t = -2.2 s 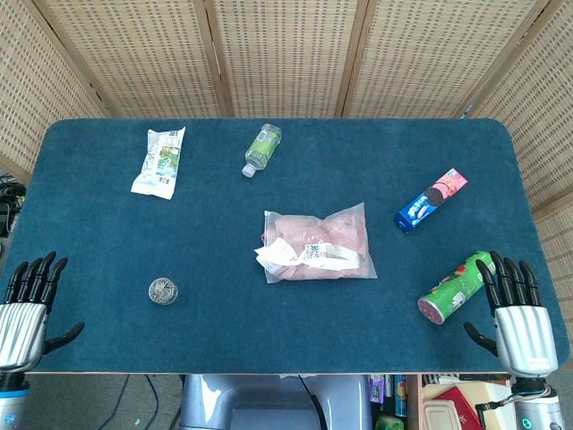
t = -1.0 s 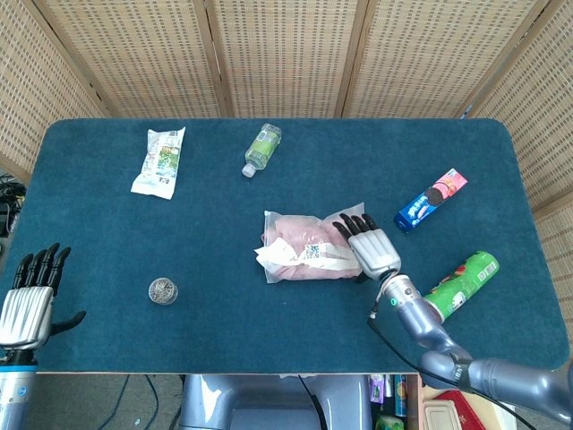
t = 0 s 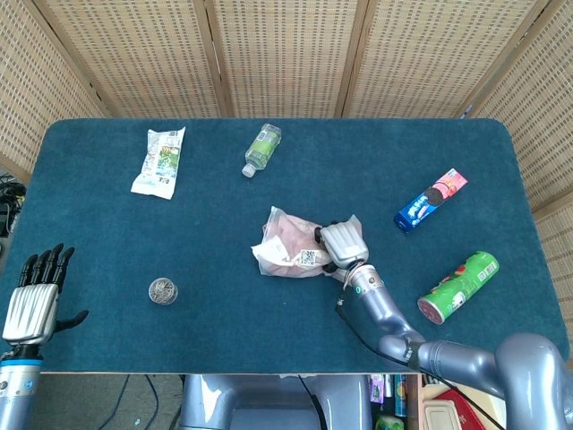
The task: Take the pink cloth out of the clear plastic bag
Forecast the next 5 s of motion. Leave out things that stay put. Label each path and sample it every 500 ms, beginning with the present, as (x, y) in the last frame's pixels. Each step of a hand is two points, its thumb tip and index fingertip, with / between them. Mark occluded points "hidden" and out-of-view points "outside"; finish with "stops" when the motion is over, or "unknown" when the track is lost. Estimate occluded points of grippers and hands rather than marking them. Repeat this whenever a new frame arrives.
clear plastic bag: (309, 245) (298, 253) (270, 262) (259, 263) (256, 261) (254, 260) (253, 258) (253, 257) (256, 257) (261, 257) (273, 255)
pink floral cloth: (306, 246) (293, 252) (265, 261) (254, 261) (251, 259) (249, 258) (250, 257) (251, 255) (253, 256) (258, 256) (270, 254)
left robot hand: (88, 312)/(73, 248) (99, 297)/(89, 232) (155, 264)/(159, 219) (187, 259)/(198, 221) (202, 264)/(215, 224) (207, 264)/(224, 222) (212, 259)/(229, 220) (220, 253)/(234, 220) (223, 249)/(236, 220) (233, 244)/(245, 219) (250, 235)/(259, 215)
right robot hand: (323, 268)/(317, 238) (314, 271)/(310, 247) (292, 279)/(287, 254) (283, 280)/(278, 255) (279, 279)/(274, 253) (275, 278)/(272, 252) (272, 277)/(271, 251) (272, 277)/(271, 250) (282, 282)/(276, 247) (314, 292)/(290, 236) (358, 287)/(331, 248)

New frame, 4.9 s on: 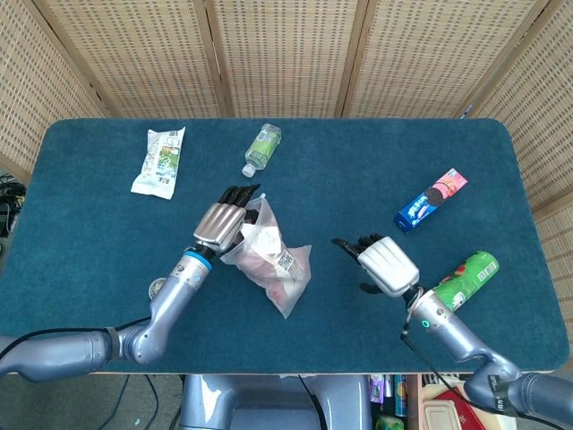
clear plastic bag: (271, 256) (282, 251) (284, 251) (283, 248) (282, 247) (281, 247) (281, 247) (279, 247) (279, 246) (282, 243) (292, 240)
pink floral cloth: (269, 254) (279, 250) (282, 249) (280, 247) (279, 246) (278, 246) (278, 246) (277, 245) (276, 244) (271, 237) (222, 213)
left robot hand: (248, 236)/(257, 215) (261, 232)/(271, 215) (265, 234)/(276, 219) (263, 234)/(273, 219) (262, 234)/(272, 219) (262, 235)/(272, 219) (262, 236)/(272, 221) (260, 238)/(269, 221) (262, 236)/(267, 220) (247, 219)/(249, 203) (178, 181)/(180, 167)
right robot hand: (361, 286)/(332, 240) (342, 295)/(323, 302) (310, 291)/(298, 314) (289, 286)/(281, 306) (279, 286)/(272, 307) (274, 288)/(269, 308) (276, 284)/(269, 304) (274, 283)/(269, 303) (276, 283)/(273, 300) (295, 276)/(292, 291) (332, 258)/(329, 272)

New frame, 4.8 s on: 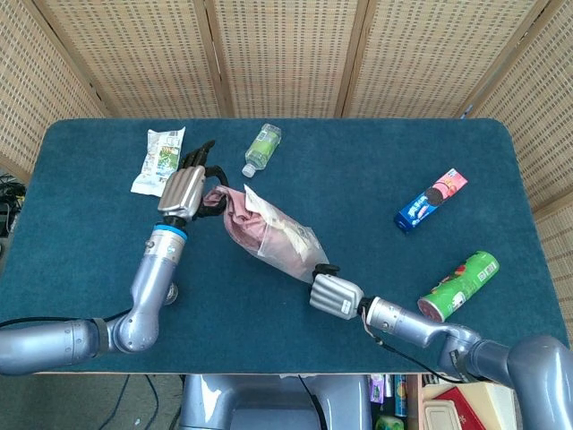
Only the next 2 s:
clear plastic bag: (286, 240) (300, 239) (328, 211) (305, 220) (298, 224)
pink floral cloth: (263, 230) (159, 186) (95, 201) (109, 231) (116, 238)
left robot hand: (224, 199)/(227, 185) (110, 154)/(111, 140) (64, 173)/(61, 155) (62, 216)/(36, 152) (57, 280)/(21, 211)
right robot hand: (316, 267)/(313, 281) (356, 244)/(352, 257) (379, 230)/(370, 247) (419, 276)/(385, 232) (436, 302)/(426, 243)

